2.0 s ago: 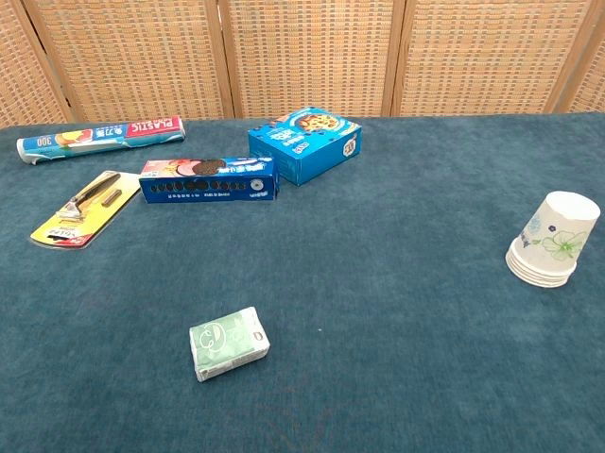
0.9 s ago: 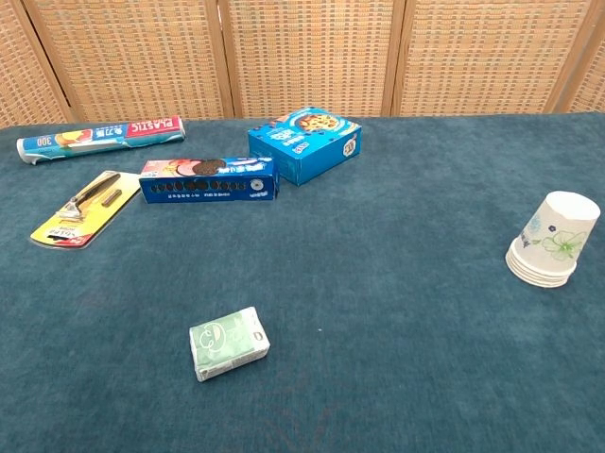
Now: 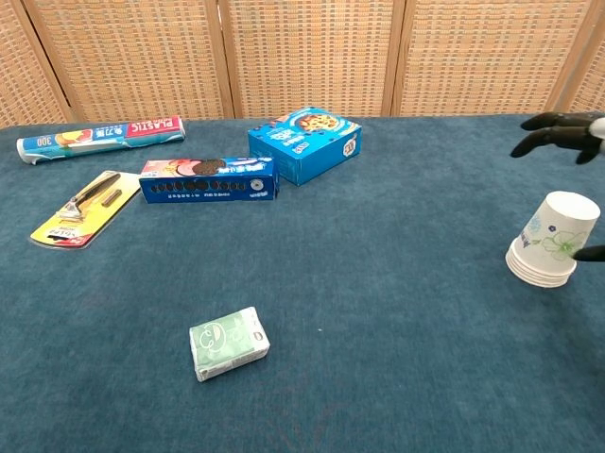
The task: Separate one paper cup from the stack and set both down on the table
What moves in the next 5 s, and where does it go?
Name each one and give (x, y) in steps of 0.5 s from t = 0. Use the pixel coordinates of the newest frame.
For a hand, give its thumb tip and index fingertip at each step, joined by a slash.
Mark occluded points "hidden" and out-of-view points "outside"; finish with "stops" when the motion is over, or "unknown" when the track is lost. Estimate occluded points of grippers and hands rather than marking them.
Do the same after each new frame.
stack of floral paper cups: (554, 237) (554, 237) (554, 237) (554, 237) (565, 244) (553, 239) (519, 180) (467, 114) (396, 64) (351, 42) (315, 34)
floral paper cup: (549, 244) (549, 244) (549, 244) (549, 244) (562, 252) (549, 247) (511, 187) (457, 121) (386, 72) (342, 50) (305, 43)
left robot hand: outside outside outside outside outside outside outside outside outside (88, 186)/(83, 66) (150, 187)/(139, 78)
right robot hand: (574, 256)/(512, 155) (556, 245)/(504, 161) (555, 253)/(508, 181) (553, 266)/(514, 207) (536, 260)/(539, 225) (519, 250)/(530, 219) (486, 175)/(499, 152) (435, 92)/(456, 78) (364, 31)/(389, 23) (321, 13)/(345, 4) (285, 4)/(310, 0)

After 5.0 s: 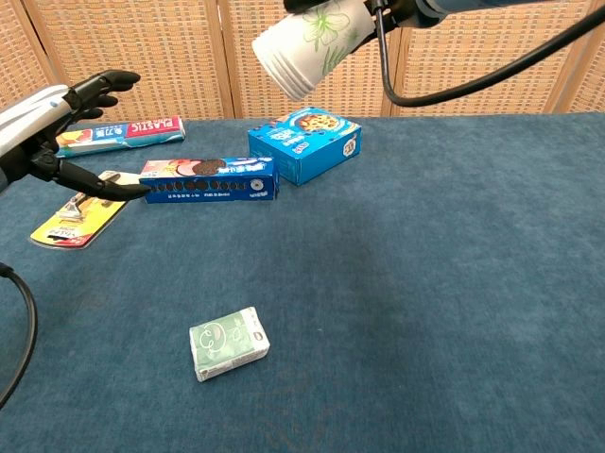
stack of floral paper cups: (316, 34) (303, 42) (285, 53) (276, 63) (277, 74) (278, 78) (280, 81) (283, 82) (288, 81) (297, 80) (304, 73)
floral paper cup: (306, 42) (294, 50) (275, 61) (267, 72) (268, 83) (269, 86) (272, 89) (274, 91) (279, 90) (288, 88) (295, 82)
left robot hand: (148, 190)/(138, 77) (176, 148)/(160, 90) (188, 129)/(176, 101) (209, 124)/(192, 114) (228, 121)/(208, 118) (247, 122)/(226, 120) (259, 117)/(238, 116) (267, 114)/(245, 116) (273, 113)/(251, 117) (279, 113)/(258, 119) (276, 119)/(254, 125)
right robot hand: (285, 4)/(311, 0) (271, 11)/(299, 1) (252, 21)/(280, 12) (243, 33)/(271, 22) (244, 47)/(271, 34) (245, 50)/(272, 37) (247, 52)/(275, 40) (250, 53)/(277, 42) (256, 52)/(282, 41) (265, 51)/(291, 39) (272, 44)/(298, 33)

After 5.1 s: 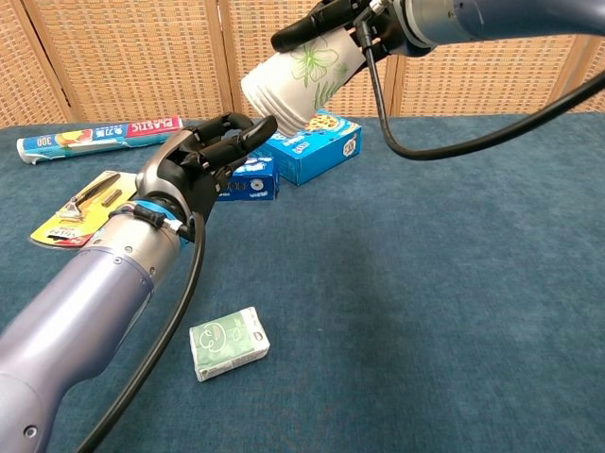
stack of floral paper cups: (305, 72) (303, 72) (306, 76) (307, 74) (309, 75) (318, 76) (337, 72) (360, 72) (393, 91) (436, 130) (471, 164)
floral paper cup: (296, 80) (294, 80) (297, 84) (298, 83) (299, 83) (293, 89) (273, 100) (238, 111) (203, 122) (170, 147) (153, 197)
left robot hand: (275, 121)/(253, 126) (273, 118)/(255, 126) (280, 126)/(267, 123) (284, 129)/(274, 115) (283, 127)/(274, 114) (269, 128)/(264, 115) (239, 128)/(239, 115) (191, 124)/(196, 112) (157, 119)/(164, 111) (126, 128)/(135, 122) (114, 167)/(126, 160)
right robot hand: (273, 42)/(300, 31) (273, 42)/(299, 31) (274, 45)/(302, 35) (275, 45)/(302, 34) (278, 45)/(305, 34) (287, 46)/(313, 36) (305, 42)/(330, 33) (328, 42)/(353, 33) (362, 63)/(387, 52) (406, 109)/(429, 93) (441, 148)/(460, 130)

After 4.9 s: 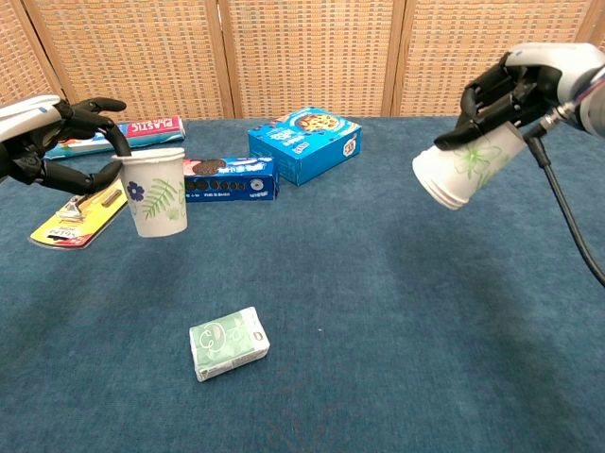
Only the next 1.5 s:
stack of floral paper cups: (469, 159) (479, 185) (379, 246) (370, 253)
floral paper cup: (155, 192) (143, 220) (131, 225) (122, 226)
left robot hand: (119, 164)/(127, 159) (94, 178)/(122, 165) (50, 194)/(72, 106) outside
right robot hand: (436, 143)/(457, 127) (464, 172)/(474, 141) (488, 183)/(473, 126) (591, 218)/(553, 82)

